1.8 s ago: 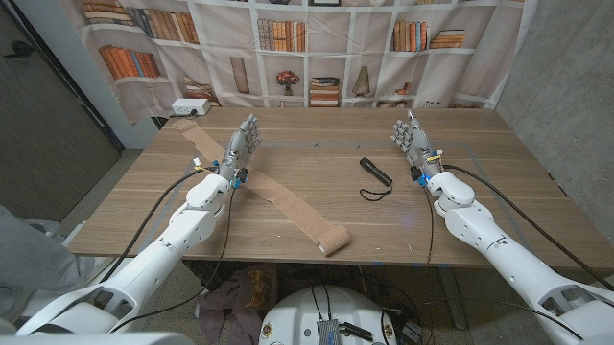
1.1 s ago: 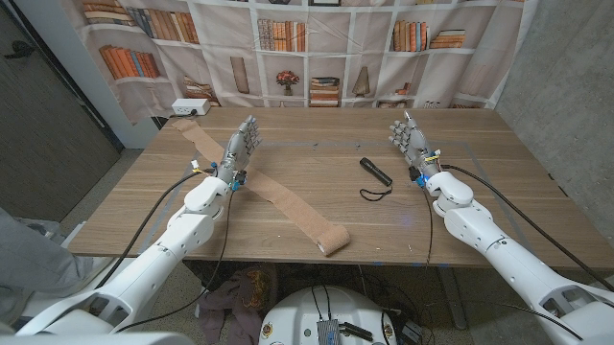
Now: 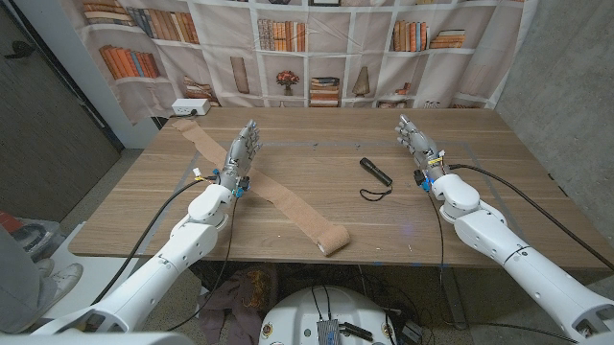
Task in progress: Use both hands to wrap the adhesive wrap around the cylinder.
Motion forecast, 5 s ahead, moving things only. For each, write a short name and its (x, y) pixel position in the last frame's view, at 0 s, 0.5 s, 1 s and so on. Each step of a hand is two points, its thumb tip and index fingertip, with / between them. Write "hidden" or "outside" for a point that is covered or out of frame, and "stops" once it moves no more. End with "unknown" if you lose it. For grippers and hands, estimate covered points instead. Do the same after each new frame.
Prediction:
left robot hand: (252, 120)/(256, 124) (254, 118)/(258, 121) (257, 118)/(261, 121) (258, 118)/(262, 122) (258, 120)/(263, 123) (259, 121)/(264, 124) (261, 122)/(265, 126) (262, 124)/(267, 128) stops
right robot hand: (401, 116)/(398, 124) (397, 118)/(399, 127) (390, 127)/(401, 129) (385, 137)/(400, 134) (380, 144)/(394, 139) (376, 149)/(390, 142) (377, 155)/(389, 144) (377, 161)/(388, 148) (375, 163)/(388, 152) (374, 167)/(388, 157) (375, 171)/(388, 161)

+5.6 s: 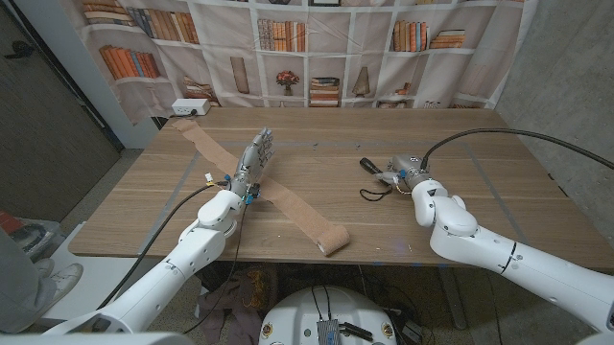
black flashlight with strap: (376, 172) (376, 172) (376, 172) (374, 173) (374, 166) (375, 156) (376, 147) (377, 140) (379, 133) stops
left robot hand: (266, 127)/(272, 130) (267, 127)/(272, 130) (267, 127)/(273, 130) (267, 130)/(273, 132) (268, 129)/(274, 131) (270, 127)/(275, 129) (271, 126)/(277, 128) (276, 123)/(284, 125) (282, 120)/(293, 122) (291, 126)/(296, 124) (298, 133)/(299, 127)
right robot hand: (375, 175)/(389, 166) (377, 179)/(389, 168) (378, 180)/(388, 169) (378, 182)/(385, 170) (379, 175)/(385, 162) (380, 167)/(386, 154) (382, 158)/(387, 145) (384, 152)/(389, 138) (386, 146)/(391, 132) stops

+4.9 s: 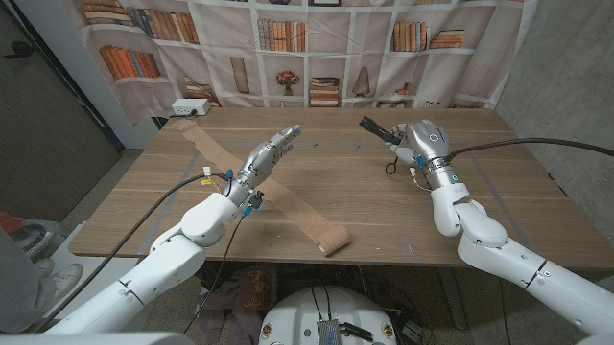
black flashlight with strap: (381, 132) (379, 132) (377, 133) (375, 135) (373, 135) (372, 136) (370, 137) (369, 138) (369, 140) (367, 143) (366, 145)
left robot hand: (297, 131)/(298, 127) (302, 138)/(299, 127) (310, 147)/(304, 129) (319, 157)/(309, 133) (327, 167)/(318, 138) (331, 175)/(321, 142) (332, 184)/(321, 148) (332, 192)/(322, 154) (335, 198)/(328, 160) (341, 207)/(336, 166) (342, 217)/(339, 173)
right robot hand: (387, 144)/(393, 130) (386, 144)/(392, 130) (383, 145)/(390, 131) (381, 146)/(387, 133) (379, 147)/(385, 133) (378, 147)/(384, 134) (377, 148)/(383, 135) (376, 150)/(382, 136) (376, 152)/(382, 138) (375, 154)/(381, 141) (373, 156)/(379, 143)

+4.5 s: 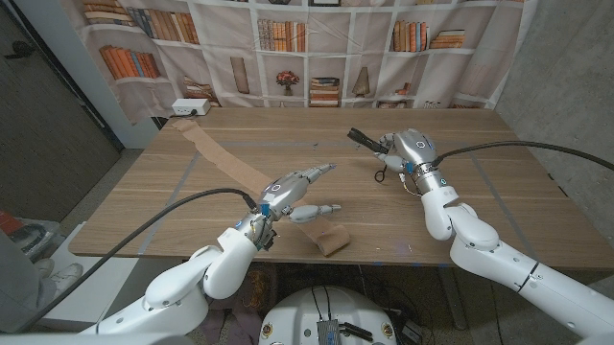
left robot hand: (341, 207)/(336, 166) (342, 217)/(339, 173) (342, 222)/(341, 178) (339, 228)/(339, 185) (336, 234)/(338, 192) (333, 241)/(342, 198) (332, 244)/(345, 204) (335, 249)/(347, 208) (336, 252)/(347, 212) stops

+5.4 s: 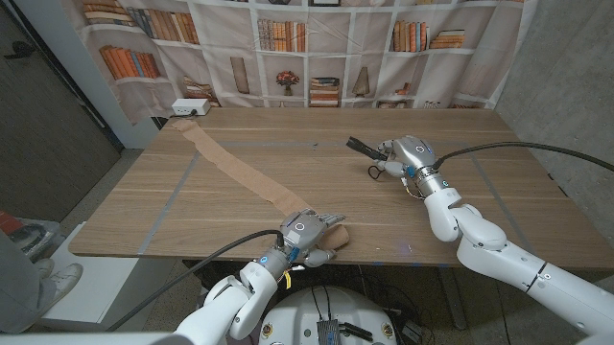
tan adhesive bandage roll: (266, 188) (266, 188) (266, 188) (265, 188) (264, 186) (263, 183) (261, 179) (259, 174) (258, 169) (258, 166) (257, 164)
black flashlight with strap: (367, 150) (367, 149) (368, 149) (368, 148) (369, 147) (370, 145) (370, 144) (372, 140) (374, 136) stops
left robot hand: (336, 253)/(345, 218) (335, 253)/(344, 225) (332, 252)/(344, 231) (329, 253)/(342, 233) (327, 247)/(339, 226) (325, 231)/(336, 209) (323, 216)/(333, 192) (322, 196)/(330, 173) (323, 184)/(328, 161) (321, 175)/(324, 152) (318, 167)/(319, 146)
right robot hand: (375, 163)/(380, 149) (375, 162)/(380, 147) (376, 161)/(381, 147) (377, 161)/(381, 146) (377, 159)/(381, 145) (378, 158)/(383, 144) (379, 156)/(384, 143) (381, 153)/(386, 139) (382, 149)/(387, 134) stops

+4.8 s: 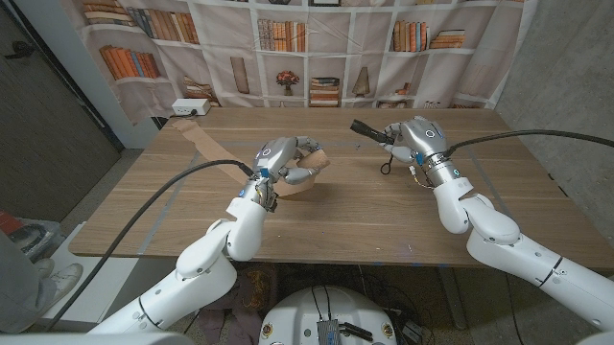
tan adhesive bandage roll: (257, 165) (257, 163) (256, 160) (256, 157) (256, 154) (258, 150) (262, 146) (267, 143) (276, 143) (283, 141) (287, 140)
black flashlight with strap: (372, 133) (371, 134) (370, 137) (370, 140) (367, 143) (360, 146) (351, 150) (345, 153) (341, 154) (337, 155) (336, 155)
left robot hand: (319, 170)/(321, 148) (315, 164)/(317, 143) (311, 158)/(312, 135) (306, 151)/(308, 128) (304, 144)/(306, 121) (309, 139)/(313, 115) (319, 135)/(324, 111) (332, 132)/(338, 108) (348, 132)/(355, 107) (360, 133)/(371, 107) (368, 134)/(379, 106)
right robot hand: (381, 145)/(386, 131) (380, 146)/(385, 131) (379, 148)/(384, 133) (379, 150)/(383, 135) (376, 152)/(379, 137) (370, 154)/(372, 139) (362, 158)/(364, 143) (356, 161)/(358, 145) (352, 162)/(353, 147) stops

